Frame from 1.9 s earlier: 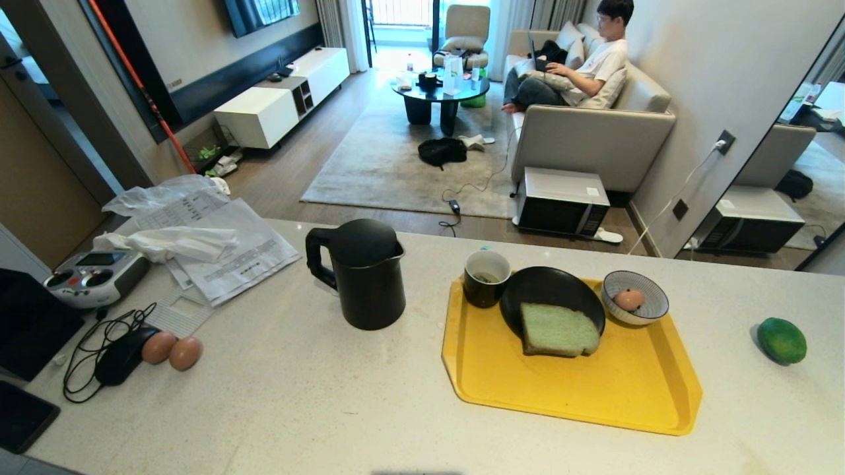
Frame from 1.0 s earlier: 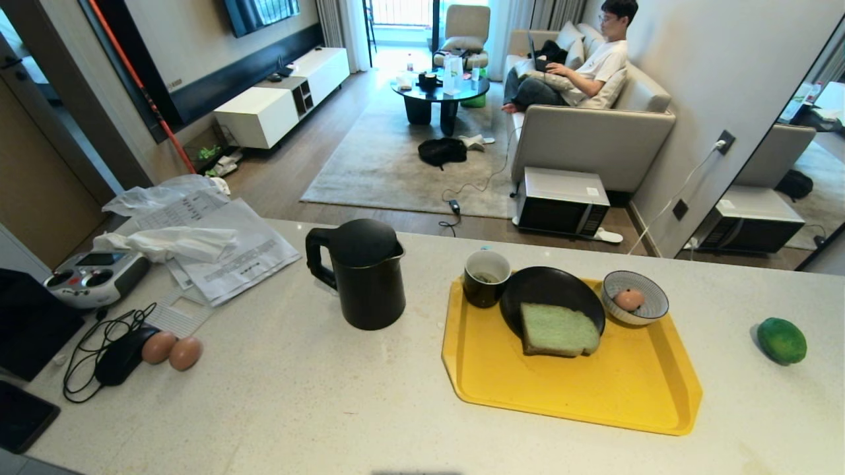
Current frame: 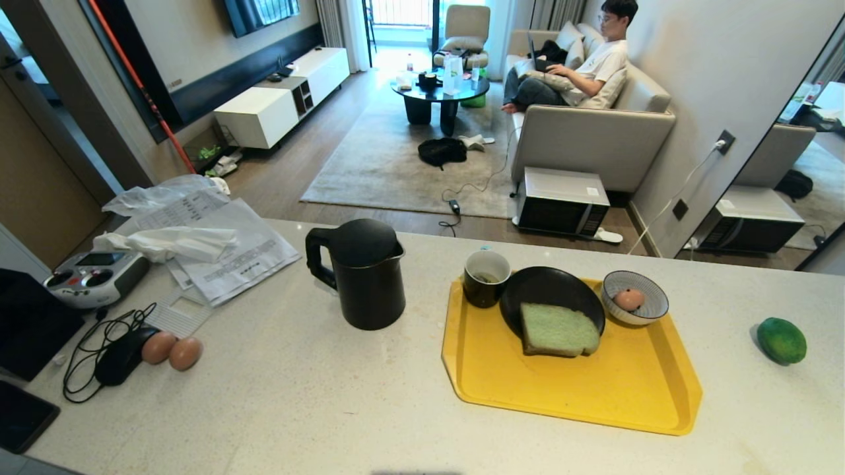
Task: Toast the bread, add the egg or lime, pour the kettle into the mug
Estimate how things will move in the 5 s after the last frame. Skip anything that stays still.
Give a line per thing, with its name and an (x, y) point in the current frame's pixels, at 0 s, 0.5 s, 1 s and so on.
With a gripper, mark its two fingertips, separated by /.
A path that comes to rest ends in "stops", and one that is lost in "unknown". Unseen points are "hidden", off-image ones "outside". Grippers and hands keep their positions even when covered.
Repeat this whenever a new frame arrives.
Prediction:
robot's left gripper: outside outside (7, 339)/(9, 339) (49, 323)/(50, 322) (91, 359)/(92, 359) (101, 327)/(102, 327) (138, 327)/(139, 327) (162, 305)/(188, 313) (214, 267)/(245, 283) (252, 250)/(283, 268) (280, 251)/(310, 271)

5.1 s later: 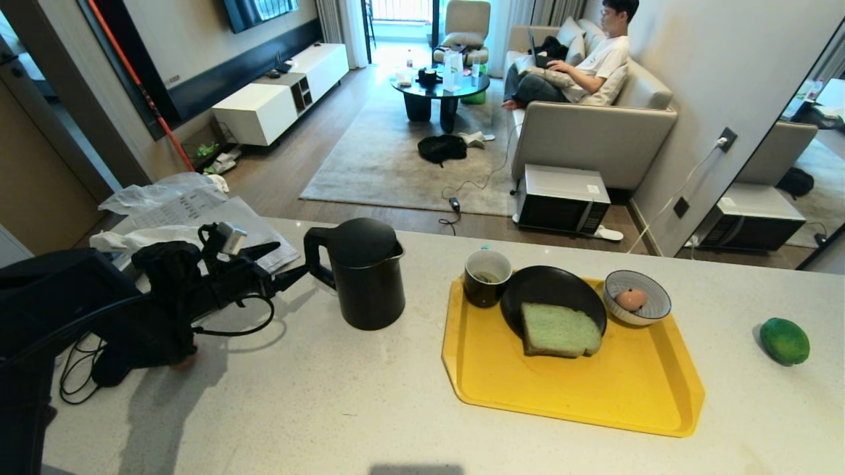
black kettle: (363, 272) (363, 272) (363, 272) (363, 272) (363, 271) (366, 269) (372, 270) (375, 271) (376, 271) (371, 267) (373, 251)
robot's left gripper: (281, 247)/(311, 267) (289, 238)/(318, 257) (306, 237)/(334, 256) (315, 235)/(343, 253) (319, 228)/(346, 246) (329, 226)/(356, 243) (334, 225)/(361, 243) (339, 226)/(366, 244) (341, 226)/(365, 242) (349, 230)/(357, 236) (351, 227)/(360, 233)

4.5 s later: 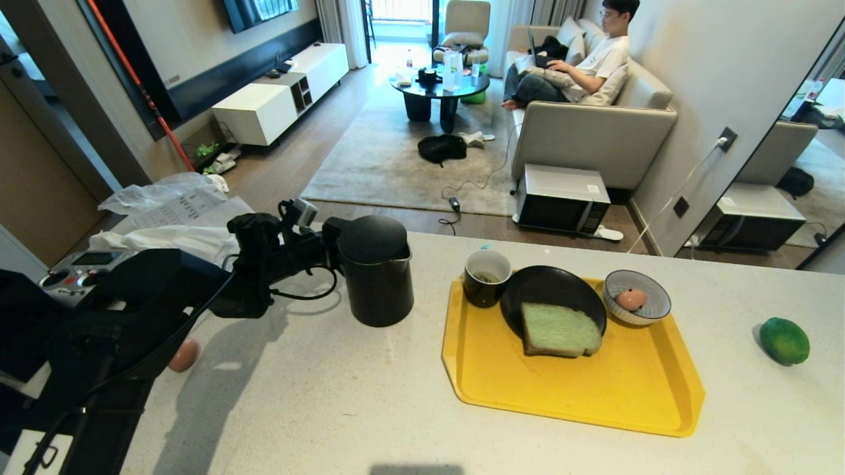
black kettle: (371, 268) (373, 252) (374, 236) (351, 200) (311, 150) (268, 107) (220, 91) (208, 84) (206, 80) stops
robot's left gripper: (349, 230)/(357, 236) (351, 229)/(359, 234) (352, 191)/(362, 195) (338, 153)/(349, 157) (305, 102)/(318, 106) (235, 58)/(250, 61) (177, 30)/(193, 30) (162, 17)/(178, 16) (158, 7)/(174, 7) stops

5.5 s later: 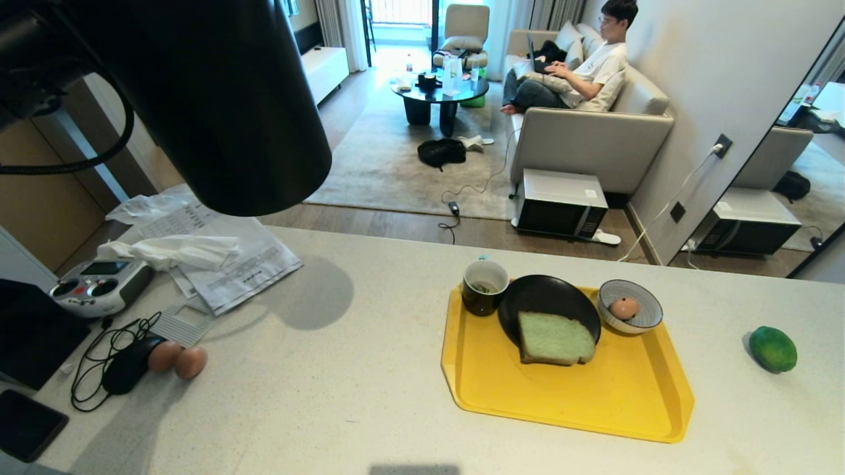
black kettle: (203, 75) (202, 74) (198, 77) (189, 81) (190, 87) (202, 94) (217, 101) (252, 112) (289, 115) (320, 136) (353, 165)
robot's left gripper: outside outside outside (132, 12)/(149, 10) (144, 34)/(161, 32) (149, 30)/(165, 28) (167, 37)/(184, 37) (210, 47)/(226, 48) (252, 58)/(268, 61) (282, 77)/(297, 83) (321, 109)/(334, 118)

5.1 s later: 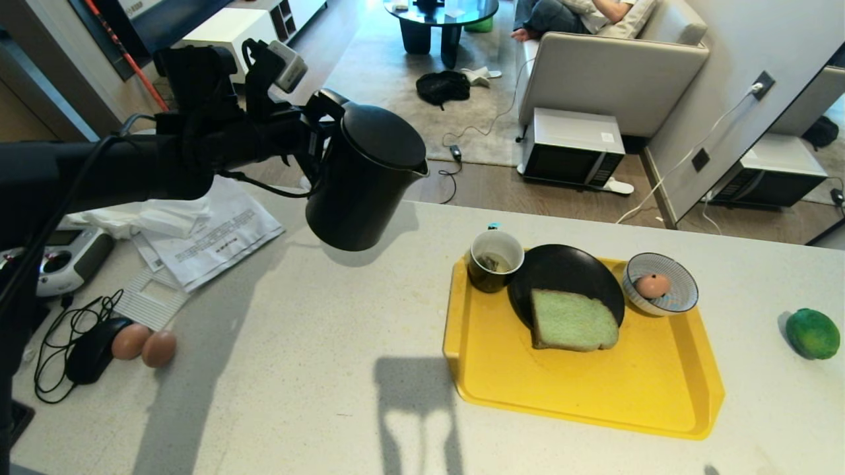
black kettle: (362, 173) (383, 159) (380, 122) (367, 72) (354, 42) (353, 41) (346, 45) (336, 72) (320, 135) (306, 160) (296, 169)
robot's left gripper: (330, 112)/(343, 121) (351, 91)/(366, 102) (346, 67)/(362, 78) outside/(324, 7) outside outside outside outside/(283, 0) (262, 80)/(282, 89) (250, 89)/(270, 100) (254, 100)/(273, 113)

